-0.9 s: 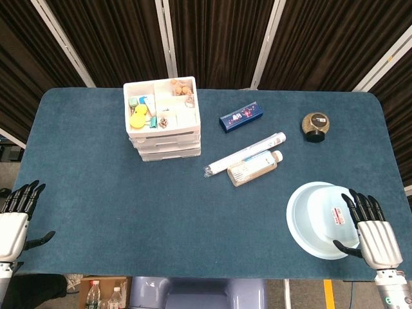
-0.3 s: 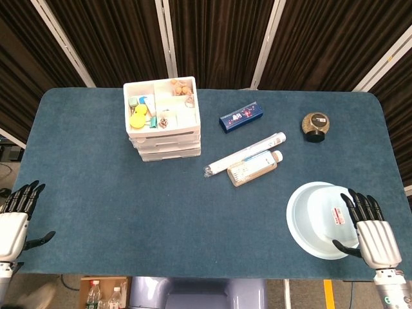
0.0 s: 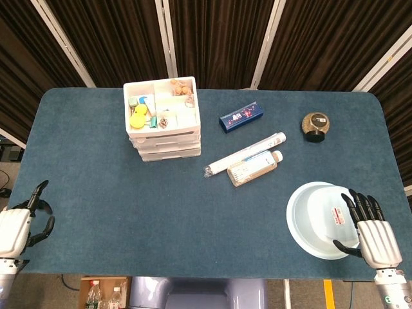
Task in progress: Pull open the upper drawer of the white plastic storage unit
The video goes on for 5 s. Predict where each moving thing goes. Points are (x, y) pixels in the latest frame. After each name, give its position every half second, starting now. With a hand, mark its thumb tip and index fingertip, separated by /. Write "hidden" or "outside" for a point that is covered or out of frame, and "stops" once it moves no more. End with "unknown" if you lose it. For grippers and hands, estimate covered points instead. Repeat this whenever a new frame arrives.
white plastic storage unit: (164, 118) (164, 118) (164, 118) (164, 118) (164, 118) (164, 118) (170, 122) stops
translucent plastic drawer: (166, 138) (166, 138) (166, 138) (166, 138) (166, 138) (167, 138) (174, 143) stops
left robot hand: (53, 217)/(48, 181) (89, 192)/(91, 165) (148, 173)/(152, 153) (164, 168)/(167, 150) (172, 163)/(174, 145) (176, 160)/(178, 142) (182, 162)/(187, 146) (179, 170)/(187, 156) (178, 174)/(187, 160) (170, 164)/(180, 146) (159, 159)/(168, 145)

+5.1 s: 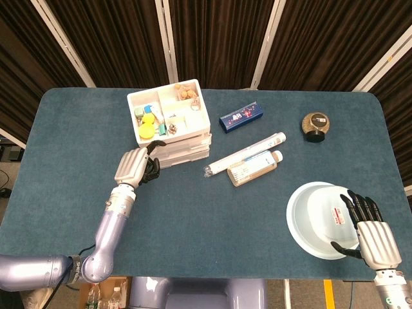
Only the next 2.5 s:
translucent plastic drawer: (176, 144) (176, 144) (182, 156) (186, 162) stops
left robot hand: (156, 158)/(165, 144) (154, 163)/(163, 151) (160, 172)/(169, 168) (166, 182)/(176, 178) (171, 194)/(171, 156) (151, 202)/(151, 158)

